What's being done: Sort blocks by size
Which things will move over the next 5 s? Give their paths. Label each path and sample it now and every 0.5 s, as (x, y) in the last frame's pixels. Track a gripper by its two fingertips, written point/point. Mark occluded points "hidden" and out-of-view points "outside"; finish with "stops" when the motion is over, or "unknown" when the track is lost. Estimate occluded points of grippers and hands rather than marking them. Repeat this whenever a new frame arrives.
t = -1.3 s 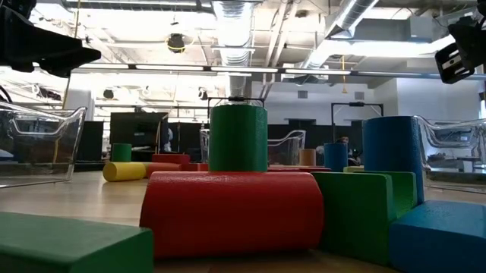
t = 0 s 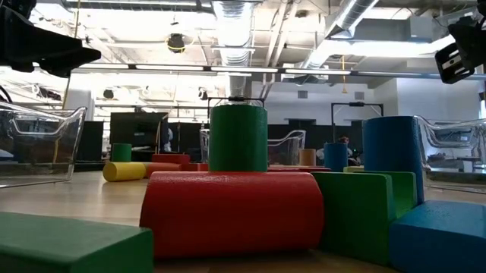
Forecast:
robot's right gripper: outside/(452, 28) outside/(453, 36) outside/(453, 44) outside/(453, 44) outside/(453, 44) outside/(453, 44) outside/(453, 44) outside/(453, 44) outside/(453, 44) outside/(452, 35) outside/(450, 22)

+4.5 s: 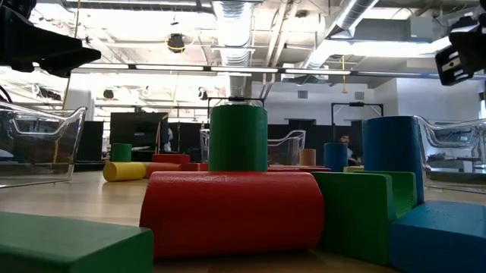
robot's left gripper: (95, 60)/(78, 54) (95, 60)/(78, 54) (95, 57)/(79, 58) (95, 58)/(79, 57) (96, 57)/(79, 55) (97, 48)/(83, 45) (98, 42)/(84, 38) (101, 44)/(88, 35) (109, 49)/(100, 41) stops
robot's right gripper: outside/(452, 35) outside/(450, 22) outside/(450, 23) outside/(449, 23) outside/(433, 11) outside outside (327, 70)/(325, 73) (352, 148)/(349, 146) (355, 174)/(350, 169) (349, 180)/(346, 177)

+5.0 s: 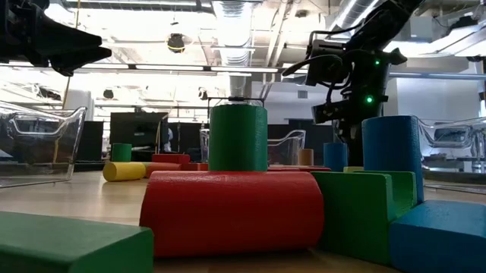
blue arch block: hidden (319, 108) hidden hidden (183, 11) (157, 11) (142, 15) (146, 22) (143, 26) (135, 27) (127, 29)
robot's left gripper: (109, 50)/(101, 41) (102, 12)/(89, 1) outside outside/(186, 5) (145, 15)/(138, 18) (112, 36)/(91, 36) (138, 8)/(123, 21) (156, 3)/(140, 19) (157, 8)/(137, 23) (158, 28)/(144, 39) (139, 25)/(121, 32)
robot's right gripper: (349, 180)/(346, 177) (327, 128)/(325, 128) (275, 31)/(273, 34) outside/(259, 2) (210, 8)/(210, 12) (135, 11)/(136, 16) (143, 24)/(144, 30) (144, 25)/(145, 31) (146, 28)/(147, 35) (150, 35)/(151, 42) (157, 40)/(159, 57)

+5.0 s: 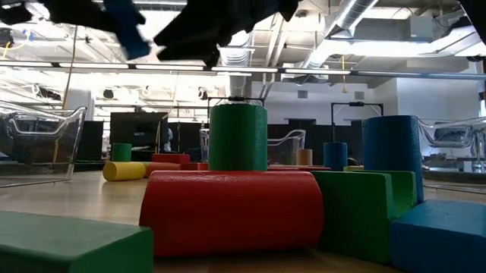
blue arch block: (127, 29) (60, 52) (5, 81) (2, 125) (2, 142) (3, 158) stops
robot's left gripper: (139, 25)/(121, 32) (71, 57)/(48, 58) (15, 80)/outside (2, 124)/outside (6, 133)/outside (13, 132)/outside (23, 65)/outside (106, 40)/(83, 40) (139, 96)/(129, 96) (133, 143)/(123, 147) (125, 146)/(116, 149)
robot's right gripper: (157, 40)/(159, 57) (226, 75)/(224, 89) (281, 94)/(272, 105) (313, 100)/(295, 108) (355, 140)/(327, 142) (366, 137)/(334, 140) (363, 78)/(332, 92) (369, 71)/(334, 87) (360, 76)/(329, 90) (379, 111)/(346, 116) (377, 114)/(344, 119)

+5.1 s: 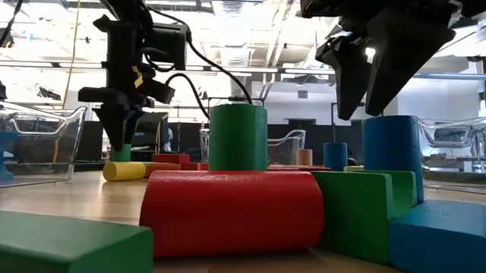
green rectangular block: (121, 159) (121, 159) (128, 143) (162, 74) (209, 17) (249, 95) (226, 155) hidden hidden hidden hidden
natural wood cylinder block: (305, 159) (305, 159) (305, 159) (305, 159) (305, 159) (310, 160) (316, 161) stops
robot's left gripper: (124, 146)/(116, 148) (125, 147)/(118, 148) (129, 137)/(123, 138) (162, 59)/(158, 56) outside outside outside (175, 66)/(172, 65) (151, 144)/(143, 145) (162, 146)/(157, 147) (153, 162)/(148, 163)
robot's right gripper: (376, 114)/(344, 119) (372, 115)/(341, 118) (356, 115)/(331, 114) (293, 47)/(287, 48) outside outside outside outside (275, 4)/(279, 1) (281, 10)/(284, 8) (282, 10)/(285, 8)

